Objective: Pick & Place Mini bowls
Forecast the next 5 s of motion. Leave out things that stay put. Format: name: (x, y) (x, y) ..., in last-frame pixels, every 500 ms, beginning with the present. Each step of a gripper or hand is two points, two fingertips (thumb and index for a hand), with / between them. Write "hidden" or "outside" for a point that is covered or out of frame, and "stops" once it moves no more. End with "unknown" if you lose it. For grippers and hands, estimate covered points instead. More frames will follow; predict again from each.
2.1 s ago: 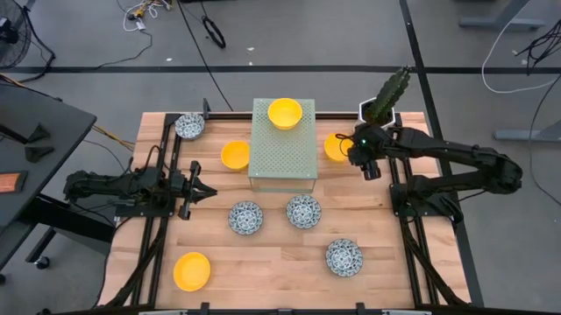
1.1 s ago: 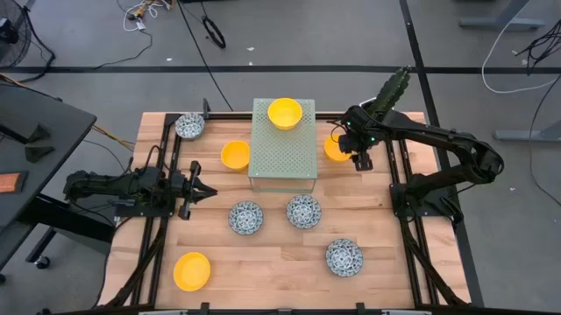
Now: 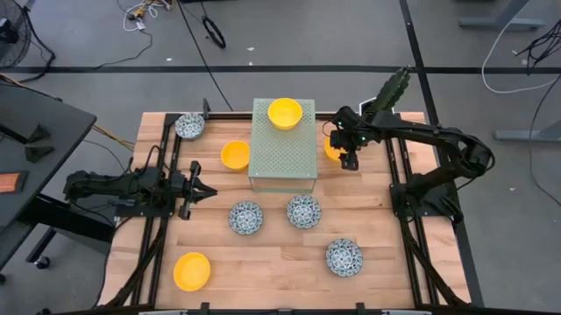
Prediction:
robot's right gripper: (338, 158)/(339, 145) (339, 159)/(339, 146) (342, 163)/(342, 150) (339, 164)/(339, 152) (338, 164)/(338, 152) (338, 162)/(338, 154) stops

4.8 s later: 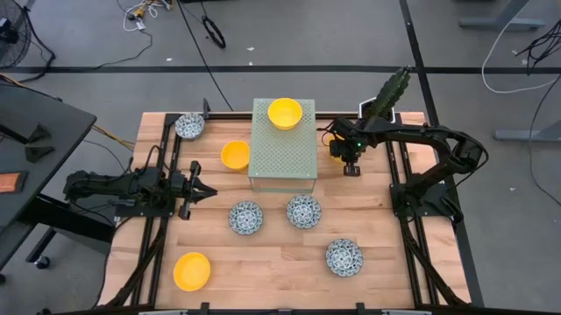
yellow mini bowl: (343, 147) (345, 139) (342, 125) (337, 122) (330, 119) (320, 108) (305, 104) (295, 100) (288, 99) (285, 104) (285, 105)
human hand: outside outside outside outside outside outside outside outside (345, 313)/(357, 306) (326, 311)/(339, 305) (321, 311)/(333, 306)
robot's right gripper: (342, 160)/(342, 160) (343, 154)/(343, 154) (341, 141)/(341, 141) (345, 133)/(345, 133) (341, 135)/(341, 135) (331, 125)/(331, 125) (317, 122)/(317, 122) (309, 110)/(309, 110) (299, 115)/(299, 115) (296, 118)/(296, 118) (295, 119)/(295, 119)

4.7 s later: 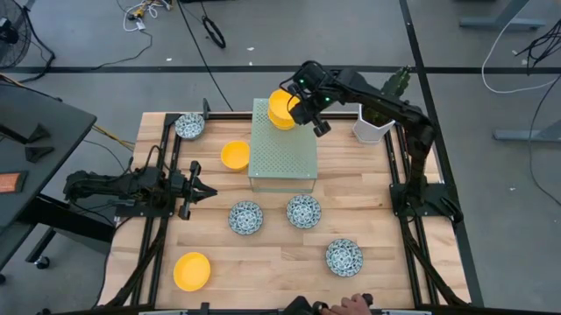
human hand: (322, 311)/(334, 306) (320, 311)/(333, 306) (319, 311)/(332, 308) (319, 312)/(332, 308) (319, 312)/(332, 308) (319, 312)/(332, 308) (317, 311)/(332, 309) (319, 309)/(340, 306) (321, 307)/(345, 305) outside outside
robot's right gripper: (296, 119)/(296, 119) (295, 119)/(295, 119) (295, 121)/(295, 121) (295, 120)/(295, 120) (295, 120)/(295, 120) (296, 122)/(296, 122) (295, 121)/(294, 120) (294, 121)/(293, 119) (295, 118)/(294, 115) (301, 110)/(301, 108) (305, 117)/(305, 115)

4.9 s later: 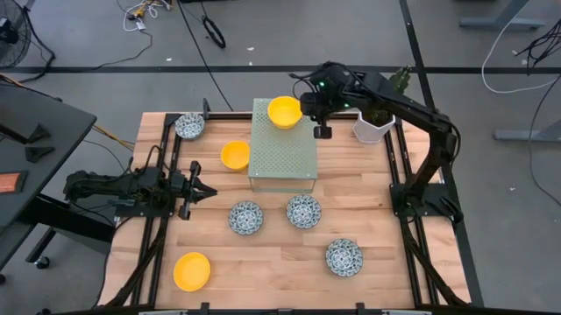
robot's right gripper: (304, 114)/(304, 111) (309, 137)/(309, 134) (326, 169)/(325, 166) (333, 190)/(332, 188) (334, 212)/(332, 210) (336, 217)/(332, 212) (336, 218)/(331, 211) (334, 219)/(328, 213) (328, 223)/(321, 217) (322, 228)/(313, 220) (317, 229)/(309, 221)

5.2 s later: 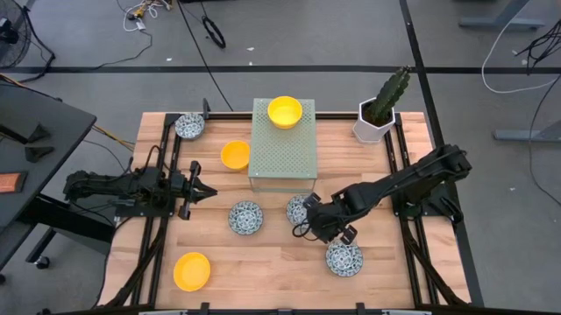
robot's right gripper: (323, 229)/(315, 221) (331, 228)/(324, 220) (337, 232)/(329, 224) (334, 229)/(327, 220) (332, 227)/(325, 218) (331, 227)/(323, 218) (325, 223)/(317, 215) (323, 222)/(315, 216) stops

